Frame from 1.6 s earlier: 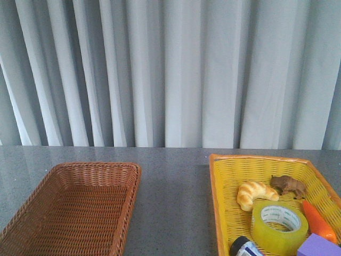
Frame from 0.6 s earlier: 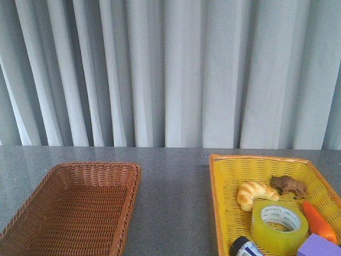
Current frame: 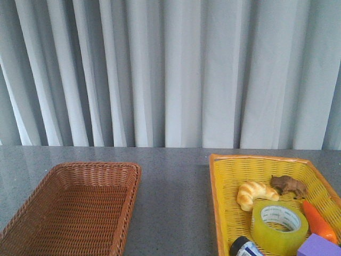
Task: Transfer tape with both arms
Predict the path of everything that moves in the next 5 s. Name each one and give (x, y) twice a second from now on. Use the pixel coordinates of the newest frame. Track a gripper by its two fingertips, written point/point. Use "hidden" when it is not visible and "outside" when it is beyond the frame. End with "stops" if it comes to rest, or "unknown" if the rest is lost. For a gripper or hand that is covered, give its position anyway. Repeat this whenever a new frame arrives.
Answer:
yellow tape roll: (279, 228) (279, 228) (279, 228) (279, 228) (278, 228) (278, 228) (220, 200) (168, 194) (168, 218) (169, 239) (169, 240)
robot's right gripper: outside outside outside (299, 187)/(330, 185) (286, 219)/(313, 216) (292, 221)/(301, 220) (282, 142)/(290, 142) (181, 177)/(187, 174) (183, 221)/(189, 217) (180, 215)/(189, 209) (202, 130)/(211, 125)

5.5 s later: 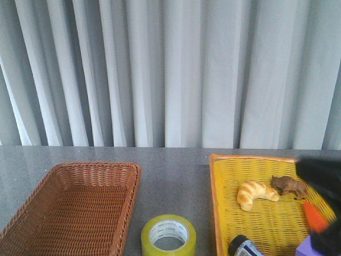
yellow tape roll: (169, 240) (169, 240) (169, 240) (169, 240) (169, 240) (169, 240) (169, 240) (169, 240) (173, 229) (122, 185) (85, 182)
robot's left gripper: outside outside (11, 176)/(29, 184) (103, 156)/(115, 166) (141, 174)/(152, 188) (151, 202)/(161, 215) (153, 213)/(164, 226) (156, 217)/(166, 228) (163, 221)/(168, 226) (119, 145)/(124, 151) (66, 177)/(72, 181)
robot's right gripper: (299, 162)/(299, 162) outside outside stops

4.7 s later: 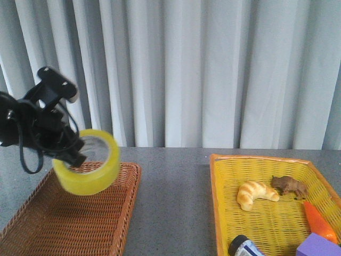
yellow tape roll: (87, 162) (84, 195) (80, 223) (80, 229) stops
robot's left gripper: (75, 141)/(81, 146) (69, 192)/(75, 196) (68, 205)/(74, 208) (65, 206)/(76, 211) (57, 192)/(71, 198) (17, 127)/(25, 130) outside outside outside outside outside

